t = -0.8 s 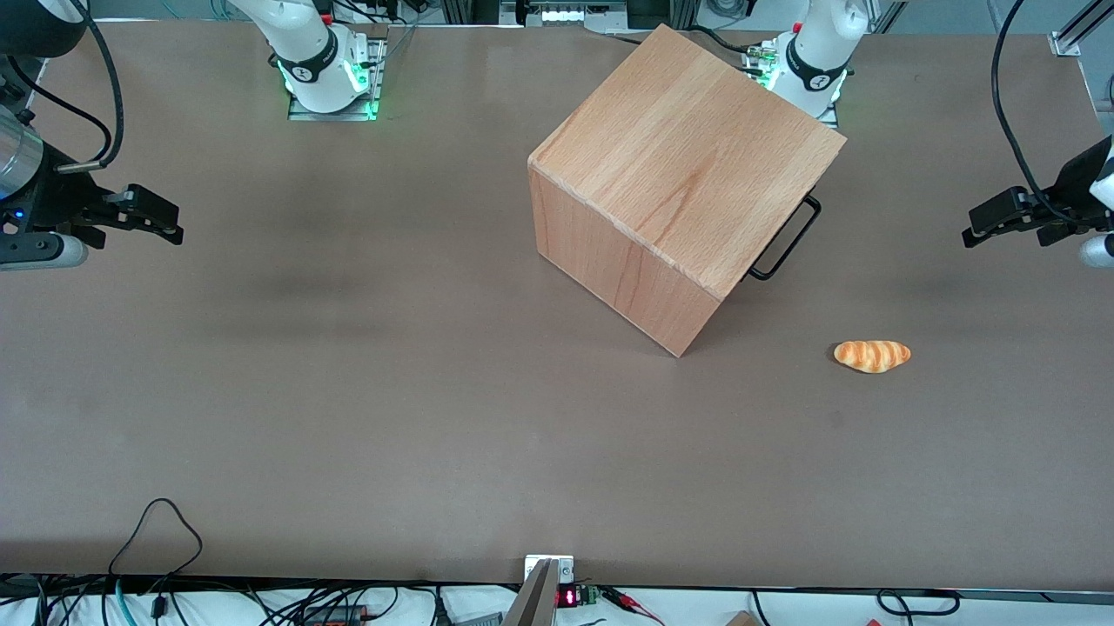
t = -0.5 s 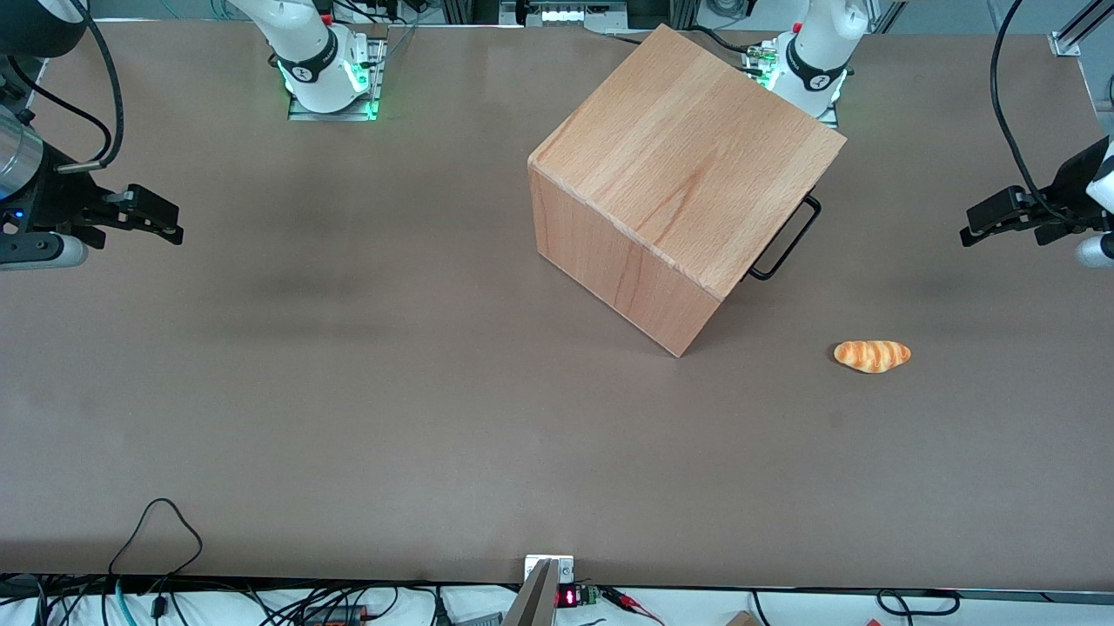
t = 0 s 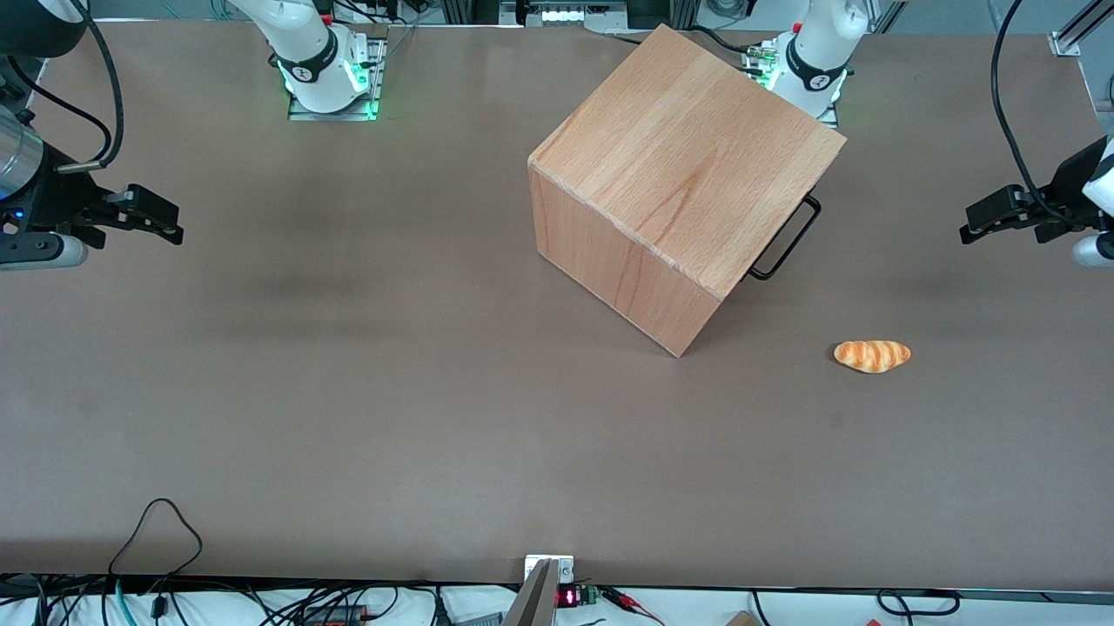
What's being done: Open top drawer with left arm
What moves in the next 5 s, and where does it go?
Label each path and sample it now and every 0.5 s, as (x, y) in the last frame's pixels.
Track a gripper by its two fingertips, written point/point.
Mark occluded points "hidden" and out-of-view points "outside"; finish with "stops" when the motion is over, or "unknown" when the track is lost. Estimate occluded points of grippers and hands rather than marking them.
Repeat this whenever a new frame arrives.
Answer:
wooden drawer with black handle: (700, 198) (700, 198) (700, 198) (700, 198) (700, 198) (700, 198) (700, 198) (713, 208) (768, 246) (824, 284) (835, 292)
gripper: (965, 236)/(1035, 236) (910, 247)/(972, 248) (827, 251)/(882, 263) (787, 237)/(835, 261) (788, 233)/(831, 264) (793, 238)/(835, 273) (791, 241)/(832, 276) (792, 254)/(831, 290) (853, 293)/(901, 322) (930, 323)/(986, 345) (942, 322)/(999, 346)

